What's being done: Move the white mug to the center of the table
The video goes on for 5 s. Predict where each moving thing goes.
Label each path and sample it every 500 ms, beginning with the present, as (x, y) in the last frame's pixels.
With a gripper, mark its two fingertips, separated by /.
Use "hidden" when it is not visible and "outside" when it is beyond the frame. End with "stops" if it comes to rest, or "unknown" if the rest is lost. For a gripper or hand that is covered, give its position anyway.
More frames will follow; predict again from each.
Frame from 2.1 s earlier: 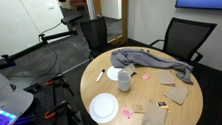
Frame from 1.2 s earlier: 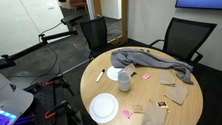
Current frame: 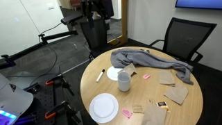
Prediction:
gripper: (108, 30)/(94, 28) (119, 44)/(105, 41) (120, 61)/(106, 56) (120, 64)/(106, 60) (124, 64)/(110, 61) (127, 70)/(114, 67) (132, 76)/(119, 72) (135, 79)/(122, 75) (136, 79)/(123, 76) (135, 81)/(122, 77) (134, 83)/(124, 80)

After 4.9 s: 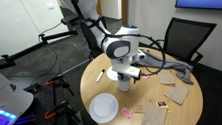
white mug: (124, 82) (124, 82) (124, 82) (130, 83) (135, 85) (141, 85) (145, 85) stops
gripper: (135, 82)/(123, 79) (131, 83)/(127, 82) (131, 82)/(129, 82) (137, 84)/(135, 83) (142, 86)/(141, 85) (148, 86)/(147, 86) (155, 85)/(150, 83) (163, 80)/(150, 77) (160, 66)/(145, 62) (146, 57)/(131, 51) (129, 52)/(116, 47)

